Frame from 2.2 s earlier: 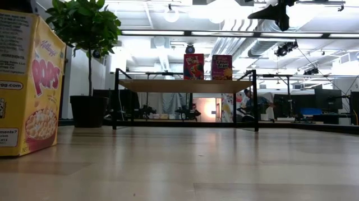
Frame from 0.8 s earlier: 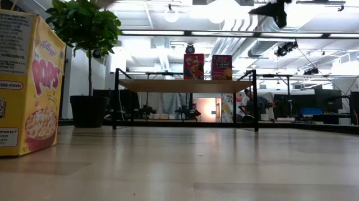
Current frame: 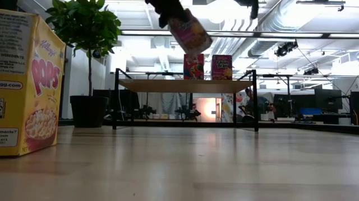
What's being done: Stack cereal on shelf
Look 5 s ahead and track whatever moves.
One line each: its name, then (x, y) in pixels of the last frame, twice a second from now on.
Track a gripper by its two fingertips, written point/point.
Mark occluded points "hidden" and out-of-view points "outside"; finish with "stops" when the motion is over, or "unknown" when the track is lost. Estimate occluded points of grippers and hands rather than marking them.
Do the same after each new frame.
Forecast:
purple Raisin Bran cereal box: (189, 32) (195, 25) (202, 18) (209, 11) (211, 10) (231, 24) (233, 39) (229, 54) (224, 65) (214, 72) (210, 70)
robot's left gripper: (187, 22)/(188, 16) (191, 13)/(192, 4) (199, 3)/outside outside outside outside outside outside outside outside outside
robot's right gripper: outside outside/(219, 13) (215, 10)/(211, 26) (214, 10)/(212, 26) (213, 15)/(212, 22) (239, 32)/(238, 39) (229, 51)/(232, 57) (226, 62)/(230, 67) (225, 64)/(232, 71) (226, 66)/(230, 69) (225, 64)/(228, 68)

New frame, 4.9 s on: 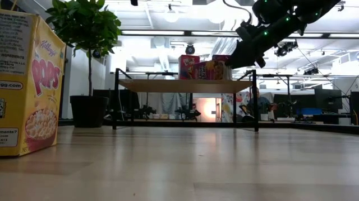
purple Raisin Bran cereal box: (211, 71) (208, 66) hidden hidden hidden hidden hidden hidden (192, 11) (195, 13) (199, 17)
robot's left gripper: outside outside outside outside outside outside outside (188, 8)/(188, 0) (192, 0)/outside (194, 6)/(194, 0) (193, 7)/outside
robot's right gripper: (225, 65)/(229, 68) (225, 60)/(227, 64) (228, 24)/(227, 29) outside outside outside outside outside/(209, 4) outside/(201, 7) outside/(193, 5) outside/(198, 3)

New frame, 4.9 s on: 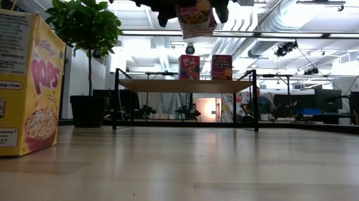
purple Raisin Bran cereal box: (196, 13) (214, 31) (226, 48) (226, 61) stops
robot's left gripper: (194, 7)/outside outside outside outside outside stops
robot's right gripper: outside/(195, 2) (226, 18)/(226, 22) (227, 45)/(228, 49) (225, 49)/(224, 52) (224, 51)/(224, 56) (233, 51)/(233, 57) (238, 41)/(238, 46) (222, 36)/(223, 37) (219, 48)/(219, 48) (224, 50)/(224, 50) (229, 33)/(229, 33)

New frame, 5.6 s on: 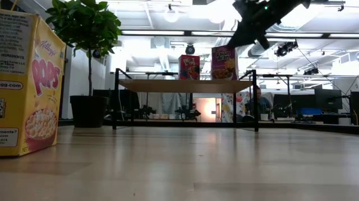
robot's left gripper: outside outside outside (186, 31)/(187, 31) (185, 57)/(185, 57) (182, 60)/(182, 60) (184, 49)/(184, 49) outside outside outside outside
robot's right gripper: (226, 48)/(226, 48) (232, 57)/(232, 57) (235, 47)/(235, 47) (244, 37)/(244, 37) (244, 37)/(244, 37) (244, 37)/(244, 37) (243, 37)/(243, 37) (243, 36)/(243, 36) (243, 36)/(243, 36) (244, 37)/(244, 37) (245, 39)/(245, 39)

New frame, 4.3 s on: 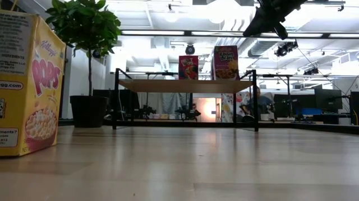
red Froot Loops cereal box: hidden hidden hidden hidden hidden hidden hidden hidden (179, 54) (183, 56) (190, 60)
robot's left gripper: outside outside outside outside outside outside outside outside (172, 30)/(174, 28) (190, 49)/(192, 47) (191, 50)/(193, 50)

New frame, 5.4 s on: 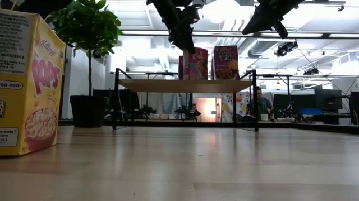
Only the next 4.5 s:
robot's left gripper: (190, 50)/(194, 49) (185, 31)/(189, 28) (202, 13)/(203, 13) (196, 52)/(196, 52) (190, 60)/(190, 60) (188, 37)/(188, 37) outside outside outside (52, 26)/outside

